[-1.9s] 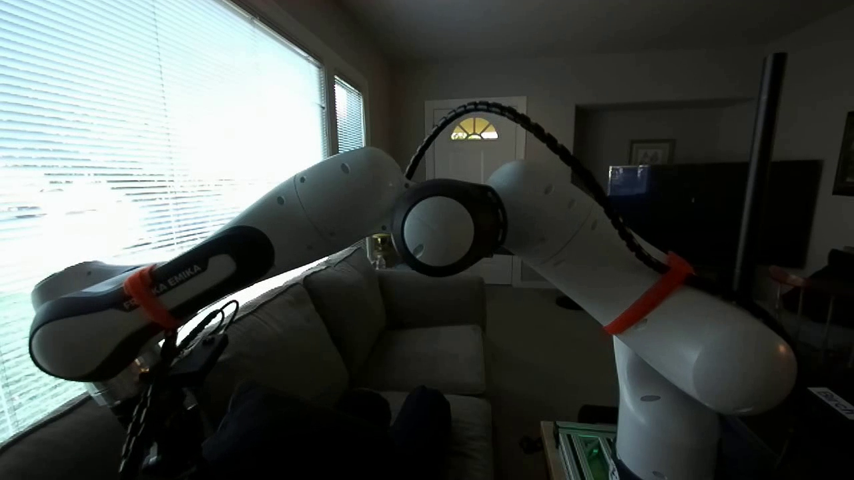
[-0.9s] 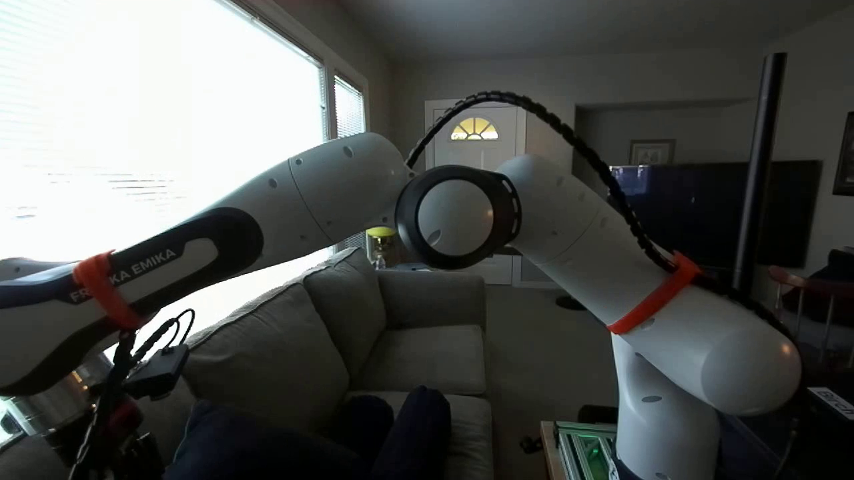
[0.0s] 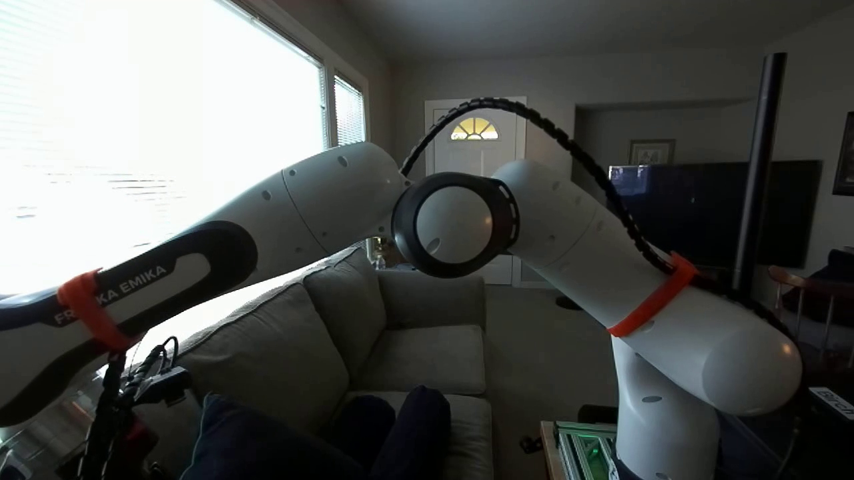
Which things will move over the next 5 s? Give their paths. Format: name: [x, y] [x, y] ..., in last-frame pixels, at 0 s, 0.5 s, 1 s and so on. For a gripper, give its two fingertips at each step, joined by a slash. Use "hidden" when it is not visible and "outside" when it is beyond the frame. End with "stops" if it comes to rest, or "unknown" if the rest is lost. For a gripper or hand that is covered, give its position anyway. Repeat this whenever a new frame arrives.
gripper: outside outside [205, 469]/outside [210, 466]/outside outside outside outside outside outside outside outside

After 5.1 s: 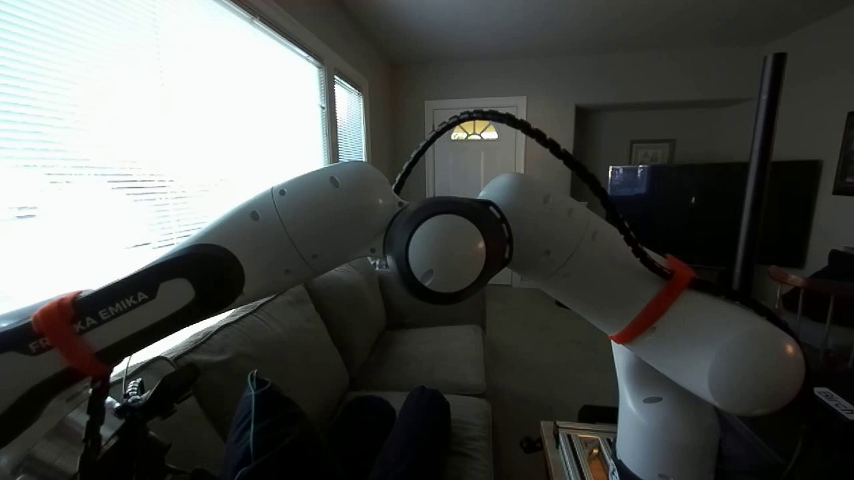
dark blue pillow with teal piping: [278, 441] [271, 444] [268, 452] [266, 455] [257, 459] [293, 458] [427, 473] stops
gripper: outside outside outside outside outside outside outside [155, 475]/outside [229, 443]/outside [281, 452]/outside [290, 458]/outside

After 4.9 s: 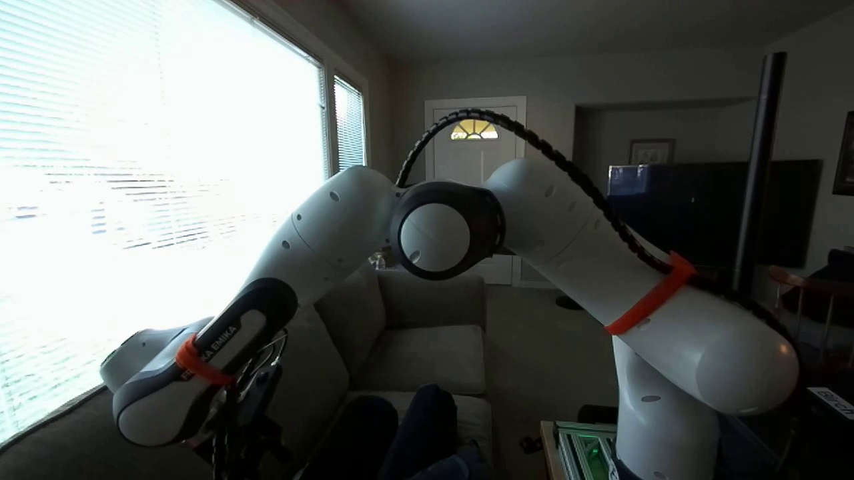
gripper: [290, 458]/outside [308, 457]/outside outside outside outside outside outside outside outside outside outside

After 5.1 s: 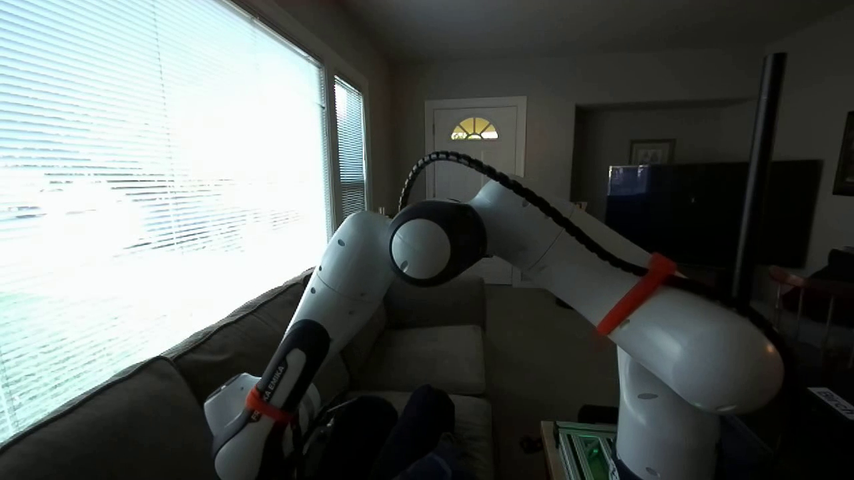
dark blue pillow with teal piping: [416, 471] [402, 469] [371, 468] [333, 465] [312, 463] [286, 462] [253, 461] [277, 457] [300, 457] [275, 458] [265, 464]

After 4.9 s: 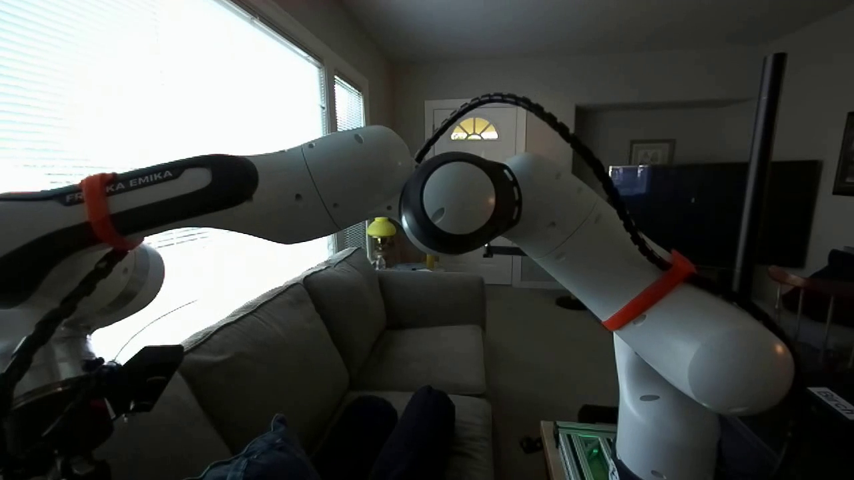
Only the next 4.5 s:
gripper: outside outside outside outside outside outside [62, 466]/outside [171, 410]/[123, 454] [218, 370]/[176, 405] [227, 365]/[186, 398]

